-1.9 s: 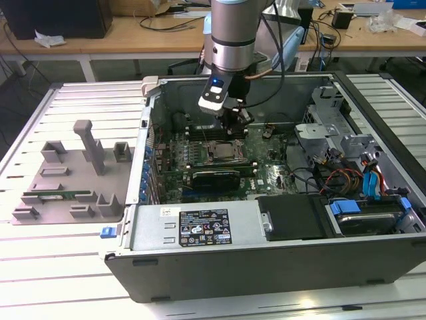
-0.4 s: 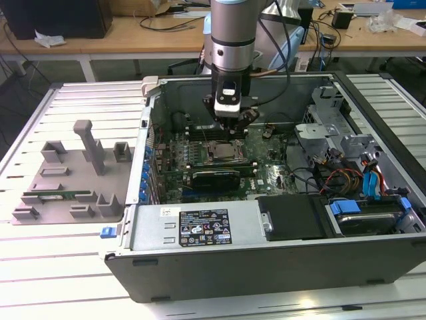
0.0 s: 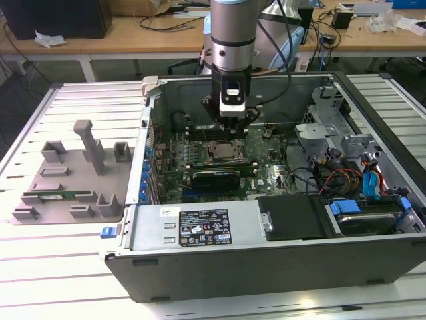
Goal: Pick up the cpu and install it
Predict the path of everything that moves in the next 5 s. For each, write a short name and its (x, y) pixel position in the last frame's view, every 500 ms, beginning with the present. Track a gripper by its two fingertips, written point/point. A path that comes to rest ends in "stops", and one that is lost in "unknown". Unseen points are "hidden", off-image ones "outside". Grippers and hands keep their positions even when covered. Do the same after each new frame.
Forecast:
gripper: (230, 140)/(229, 140) (230, 140)/(230, 140) (230, 140)/(230, 140) (230, 140)/(230, 139) (230, 140)/(230, 140) (230, 140)/(230, 140) (228, 141)/(228, 141) (226, 142)/(226, 142) (223, 144)/(223, 144) (223, 146)/(223, 146) (220, 148)/(220, 148)

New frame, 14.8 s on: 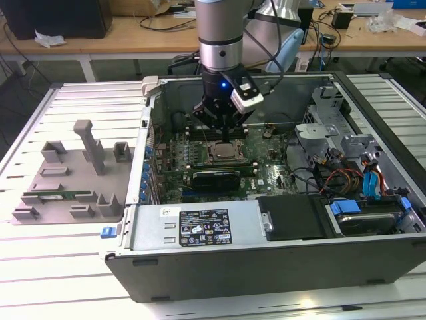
gripper: (227, 141)/(226, 141) (222, 142)/(222, 142) (218, 142)/(217, 142) (210, 142)/(210, 142) (204, 142)/(203, 142) (200, 141)/(200, 141) (200, 138)/(200, 138) (200, 138)/(200, 138) (199, 136)/(199, 136) (198, 134)/(198, 134) (197, 131)/(197, 131)

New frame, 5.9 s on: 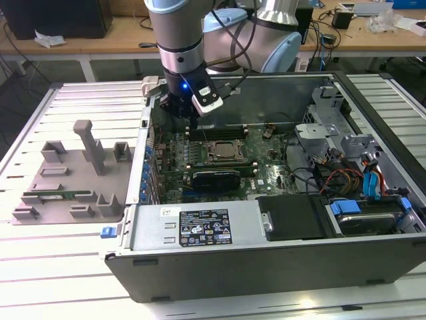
thin metal socket lever: (204, 135) (205, 134) (208, 134) (217, 134) (220, 135) stops
gripper: (196, 126)/(195, 126) (197, 126)/(197, 126) (206, 126)/(206, 126) (215, 126)/(215, 126) (216, 126)/(216, 126) (218, 126)/(218, 126) (219, 128)/(219, 128) (221, 131)/(221, 131) (223, 133)/(223, 133) stops

